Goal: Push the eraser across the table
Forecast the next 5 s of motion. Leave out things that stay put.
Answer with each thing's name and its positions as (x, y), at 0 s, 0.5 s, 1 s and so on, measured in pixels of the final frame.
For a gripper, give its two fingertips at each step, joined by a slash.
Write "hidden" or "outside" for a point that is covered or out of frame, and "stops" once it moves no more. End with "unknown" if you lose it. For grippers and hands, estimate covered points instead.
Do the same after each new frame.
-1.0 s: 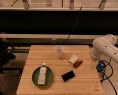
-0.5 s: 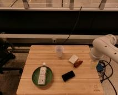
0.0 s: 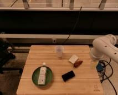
robot's right gripper: (92, 69)/(88, 56) (92, 69)/(88, 56) (90, 72)/(86, 59) (88, 75)/(84, 61) (86, 78)/(82, 64) (84, 79)/(80, 65) (83, 80)/(79, 66) (83, 80)/(78, 67) (81, 80)/(77, 69) (79, 76)/(78, 73) (78, 76)/(78, 75)

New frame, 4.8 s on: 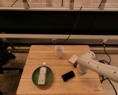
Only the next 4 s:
black eraser: (68, 76) (68, 76) (68, 76) (67, 76) (66, 76) (63, 76) (60, 75) (58, 75) (57, 74)
robot's right gripper: (79, 76)/(78, 75) (78, 76)/(77, 75) (76, 77)/(76, 76) (74, 77)/(74, 76) (71, 77)/(71, 76) (68, 77)/(68, 76) (66, 77)/(65, 76) (64, 76)/(63, 75) (62, 75)/(61, 74)

